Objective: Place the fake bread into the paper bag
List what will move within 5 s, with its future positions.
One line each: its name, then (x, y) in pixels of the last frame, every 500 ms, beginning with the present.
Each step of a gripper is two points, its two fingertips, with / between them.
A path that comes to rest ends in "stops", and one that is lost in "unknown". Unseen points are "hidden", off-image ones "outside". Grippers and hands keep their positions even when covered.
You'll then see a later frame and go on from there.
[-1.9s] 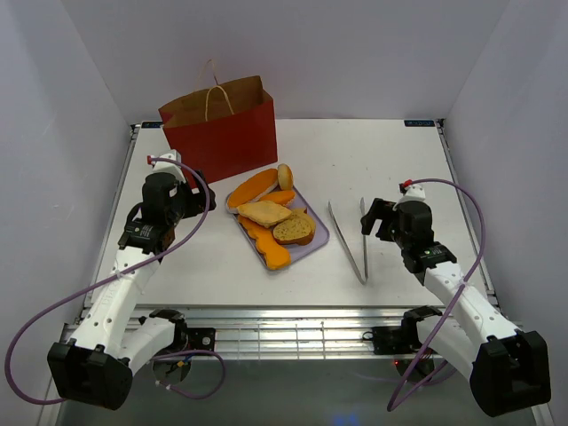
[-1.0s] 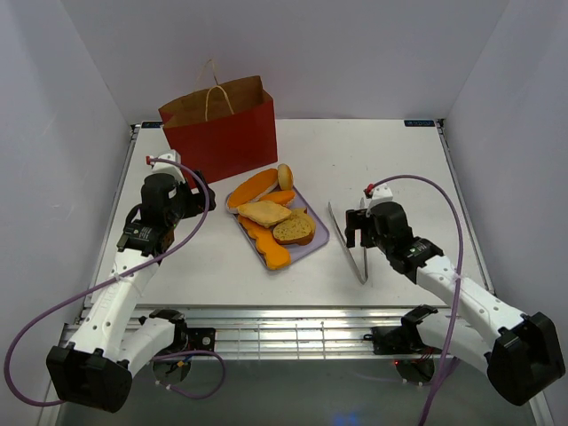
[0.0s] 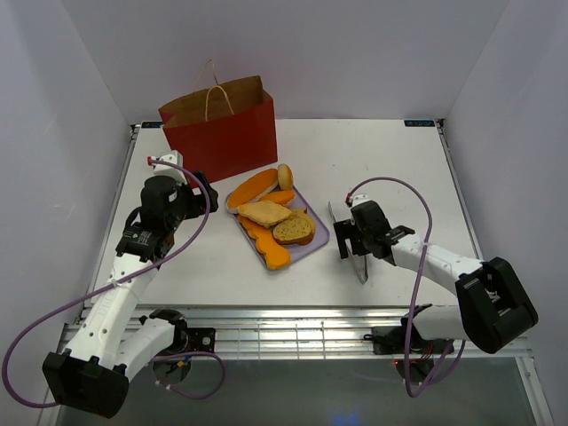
metal tongs: (355, 241) (355, 241) (355, 241) (355, 241) (355, 241) (357, 241) (359, 237) (361, 236) (363, 231) (365, 224) (348, 210)
robot's right gripper: (342, 249)/(367, 242) (340, 243)/(365, 238) (342, 241)/(368, 237) (341, 243)/(367, 240) (340, 242)/(367, 239) (344, 243)/(366, 240) (348, 236)/(368, 234) (349, 239)/(369, 237) (351, 231)/(371, 229) (356, 230)/(375, 227) (337, 214)/(354, 208)

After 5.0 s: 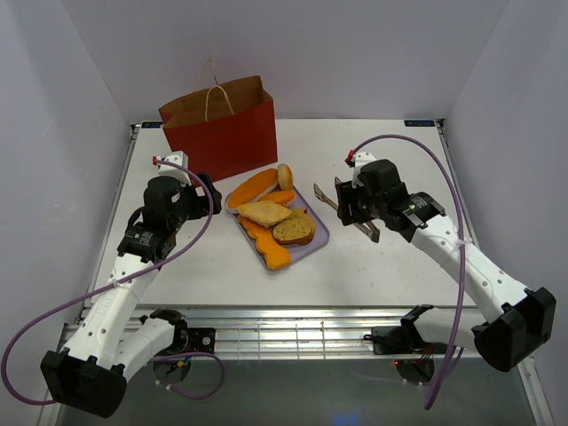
metal tongs: (350, 211) (323, 195) (306, 184) (303, 189) (303, 187) (304, 176) (301, 144) (289, 115) (272, 107) (266, 106) (271, 105)
small round pale bun: (285, 177) (285, 177) (285, 177) (285, 177) (286, 177) (286, 166) (279, 129) (262, 94) (247, 87) (242, 89) hidden
robot's right gripper: (339, 214)/(356, 208) (312, 200)/(330, 193) (297, 186)/(314, 179) (293, 191)/(309, 184) (295, 189)/(306, 185) (296, 178)/(307, 174) (292, 144)/(304, 140) (282, 115)/(293, 111) (259, 110)/(270, 107) (255, 108)/(271, 103) (260, 109)/(276, 104)

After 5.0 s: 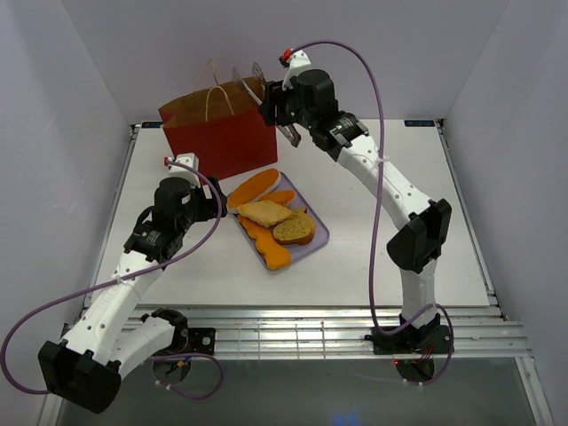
metal tongs: (271, 105) (300, 121) (313, 185) (318, 220) (318, 229) (317, 233) (315, 236) (311, 233) (307, 212) (297, 175) (283, 147)
flat pale yellow pastry: (264, 213) (264, 213) (264, 213) (264, 213) (264, 213) (264, 213) (261, 212) (258, 211) (255, 195) (241, 155) (221, 127)
robot's left gripper: (197, 200)/(225, 198) (187, 199)/(218, 195) (183, 199)/(214, 194) (182, 199)/(213, 194) (183, 199)/(213, 194) (184, 199)/(215, 194) (185, 199)/(215, 195) (184, 200)/(215, 196) (173, 198)/(204, 191) (154, 200)/(186, 188) (147, 202)/(177, 187)
robot's right gripper: (260, 109)/(276, 104) (289, 127)/(306, 121) (308, 200)/(322, 195) (306, 221)/(318, 215) (309, 236)/(320, 232) (307, 237)/(318, 233) (307, 238)/(313, 236) (305, 234)/(308, 233) (300, 213)/(303, 212) (292, 180)/(295, 178) (277, 149)/(280, 147)

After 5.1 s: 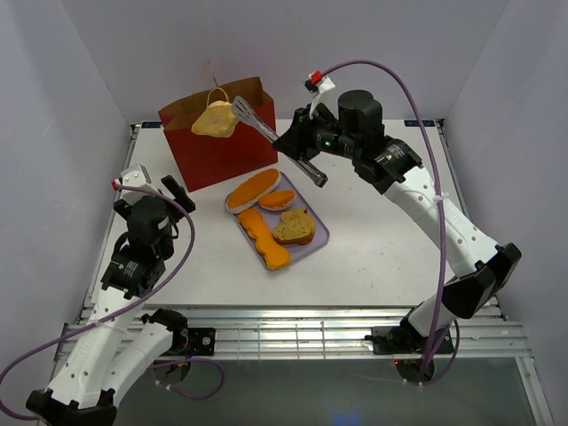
metal tongs: (279, 141) (258, 115) (253, 100) (257, 104) (255, 113) (256, 115) (276, 117) (303, 182) (315, 199) (316, 203) (317, 206)
flat pale yellow pastry: (216, 121) (195, 92) (193, 72) (207, 79) (221, 122) hidden hidden hidden hidden hidden hidden
robot's left gripper: (150, 202)/(181, 188) (164, 201)/(193, 190) (170, 200)/(200, 190) (171, 200)/(201, 189) (171, 200)/(201, 190) (171, 200)/(201, 190) (169, 200)/(199, 190) (165, 200)/(196, 189) stops
robot's right gripper: (273, 144)/(276, 142) (253, 116)/(256, 115) (248, 101)/(251, 100) (251, 105)/(254, 105) (249, 119)/(255, 118) (249, 117)/(256, 116) (266, 108)/(274, 105) (295, 187)/(304, 184) (305, 201)/(316, 198) (306, 204)/(318, 202) (308, 207)/(320, 206)

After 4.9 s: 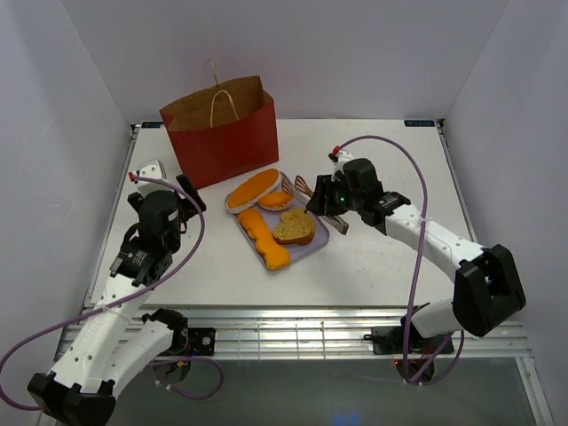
metal tongs: (317, 206) (316, 208) (314, 210) (313, 211) (314, 207) (312, 186) (306, 153) (281, 115) (262, 100) (265, 102) (266, 107)
small oval orange roll: (277, 200) (277, 200) (277, 200) (275, 200) (275, 200) (269, 177) (257, 139) (225, 102) (209, 86) (217, 97) hidden
robot's right gripper: (307, 206)/(319, 204) (308, 209)/(321, 208) (304, 212)/(317, 211) (306, 213)/(313, 213) (308, 207)/(313, 206) (306, 186)/(311, 186) (300, 154)/(305, 153) (272, 113)/(277, 112) (255, 101)/(259, 100) (255, 102)/(261, 102) (254, 101)/(265, 100)

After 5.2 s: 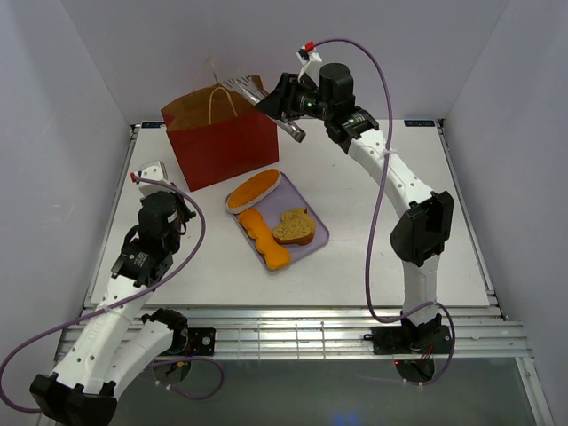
metal tongs: (265, 108) (288, 145) (317, 198) (322, 219) (311, 242) (318, 256) (322, 265) (322, 272) (319, 274) (316, 277) (315, 278)
robot's left gripper: (180, 195)/(180, 195) (183, 195)/(183, 195) (167, 202)/(197, 192) stops
robot's right gripper: (257, 106)/(267, 105) (283, 148)/(295, 145) (309, 202)/(321, 197) (313, 221)/(324, 217) (303, 247)/(313, 241) (311, 262)/(321, 256) (314, 271)/(323, 266) (314, 277)/(323, 273) (310, 277)/(318, 274) (309, 277)/(313, 276) (309, 277)/(312, 277)

